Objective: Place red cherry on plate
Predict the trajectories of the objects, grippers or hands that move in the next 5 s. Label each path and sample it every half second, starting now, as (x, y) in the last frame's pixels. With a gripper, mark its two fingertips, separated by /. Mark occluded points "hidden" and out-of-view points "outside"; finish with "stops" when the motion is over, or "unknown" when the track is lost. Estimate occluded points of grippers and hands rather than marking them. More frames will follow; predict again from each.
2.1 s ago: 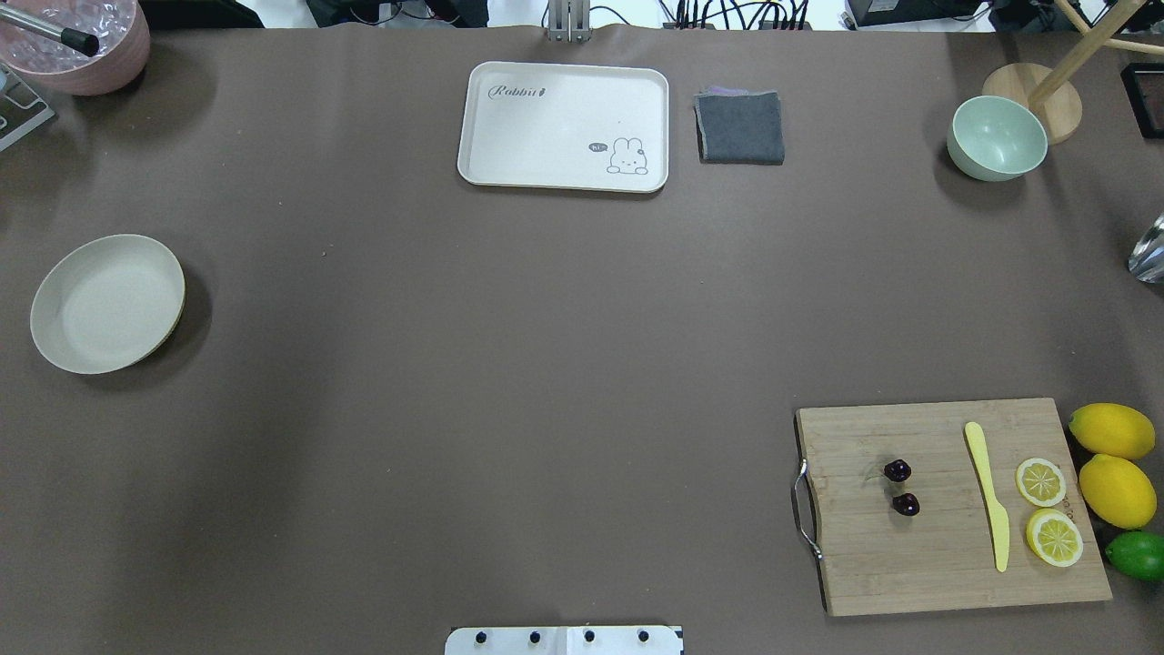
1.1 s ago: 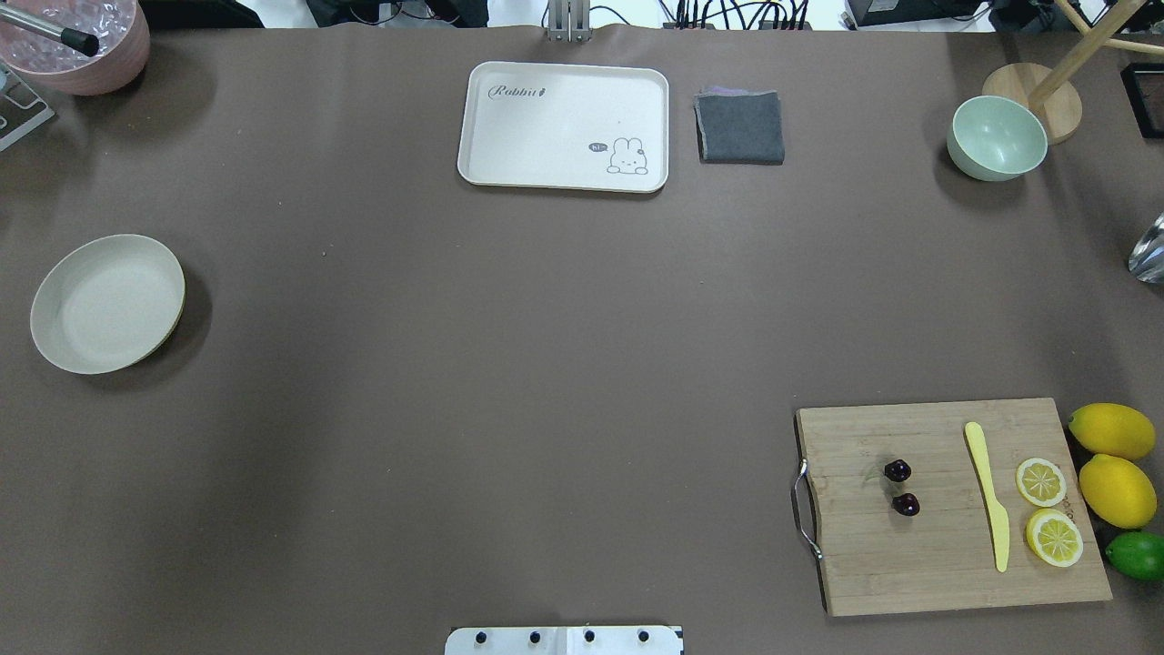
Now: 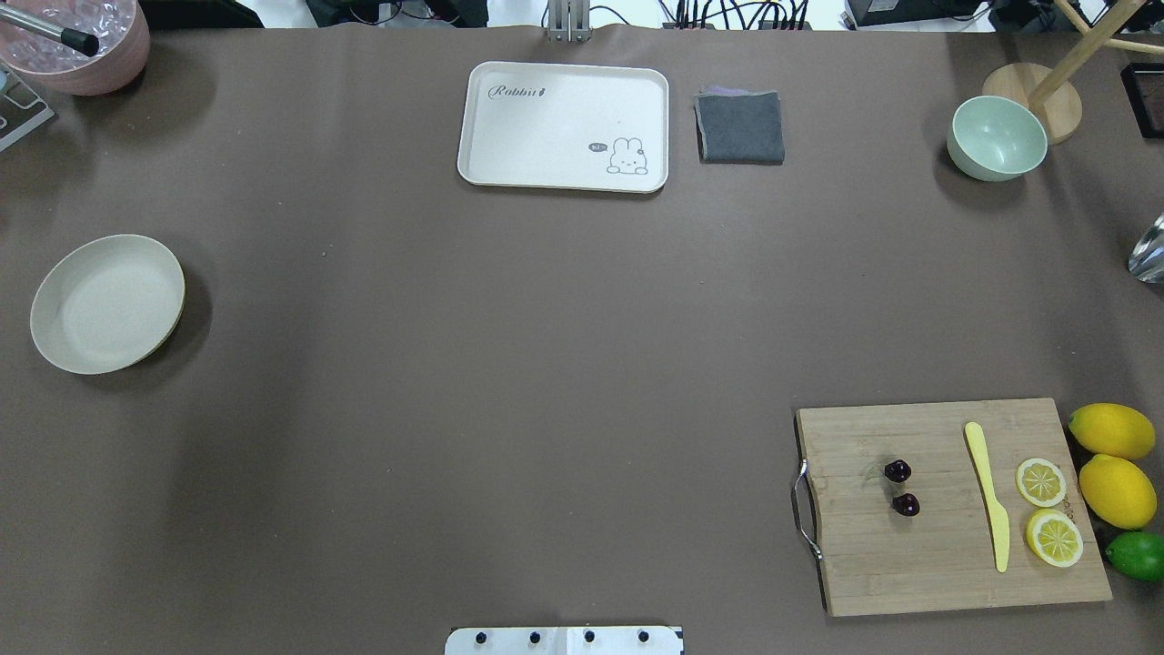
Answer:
round cream plate: (107, 304) (107, 304) (107, 304) (97, 304) (103, 311) (152, 292) (305, 300) (481, 346) (553, 370) (557, 374) (560, 378)
robot's left gripper: outside outside/(20, 253) (6, 262)/(50, 284) (33, 281)/(41, 285) (41, 281)/(43, 282) (80, 261)/(82, 262) (218, 283)/(220, 283) (420, 334)/(423, 334) (485, 369)/(491, 369) (398, 314)/(449, 313) (134, 191)/(214, 204)
robot's right gripper: outside outside outside outside outside outside outside outside outside outside (1089, 325)/outside

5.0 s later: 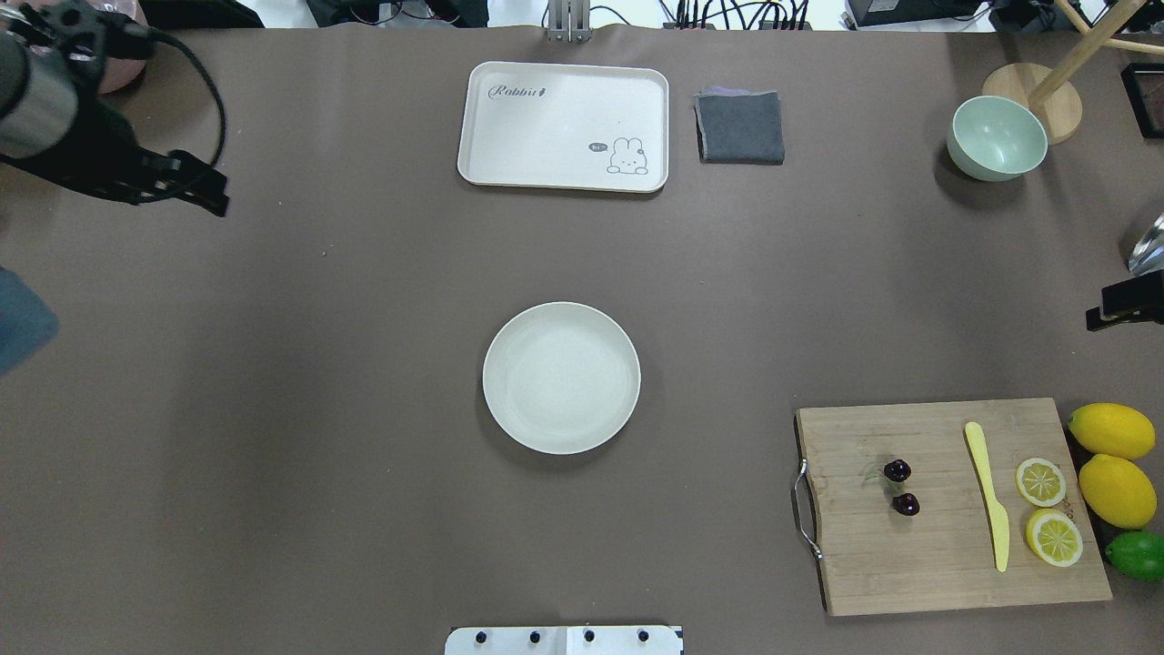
pair of dark red cherries: (900, 488) (900, 488) (900, 488) (900, 488) (900, 488) (900, 488) (900, 488) (897, 479) (885, 468) hidden hidden
robot's left gripper: (134, 191)/(214, 204) outside outside outside outside outside outside outside outside outside outside
robot's right gripper: (1089, 325)/outside (977, 383)/(1057, 400) (907, 451)/(985, 462) (889, 494)/(961, 499) (882, 513)/(939, 514) (888, 509)/(933, 507) (873, 502)/(914, 499) (883, 491)/(903, 490) (873, 475)/(892, 474) (787, 454)/(806, 454) (660, 418)/(678, 419)

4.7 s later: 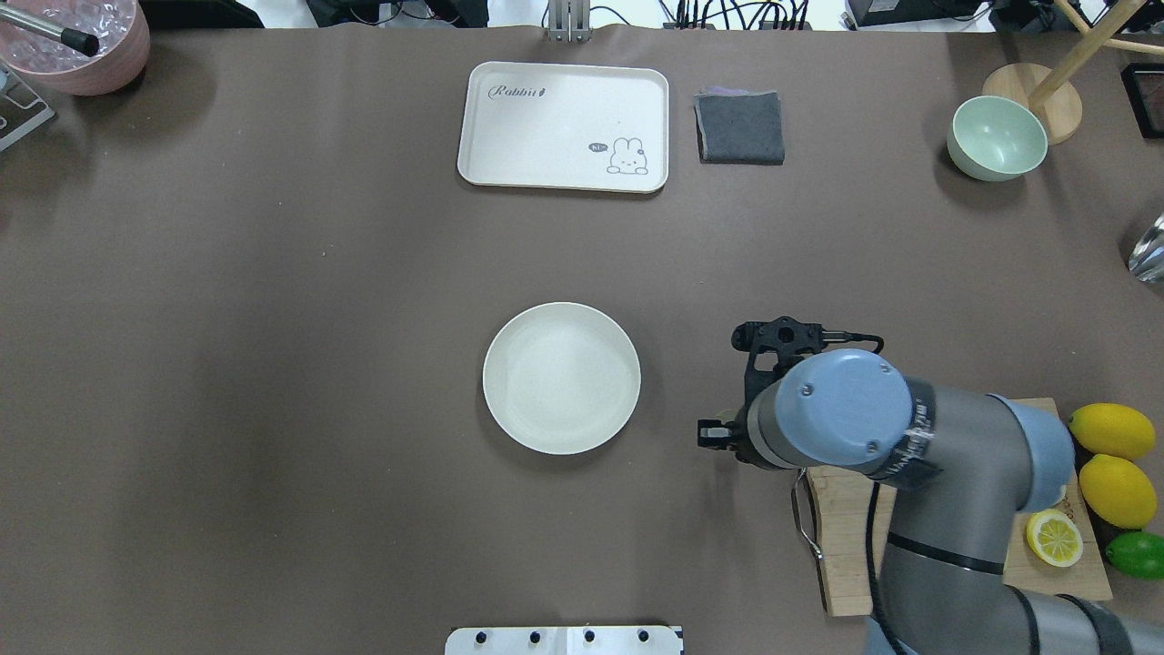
robot's right gripper: (735, 442)/(753, 443) (614, 395)/(632, 398) (541, 349)/(577, 360) (545, 323)/(617, 345) (674, 282)/(749, 293) (884, 215)/(963, 208) outside outside outside outside outside

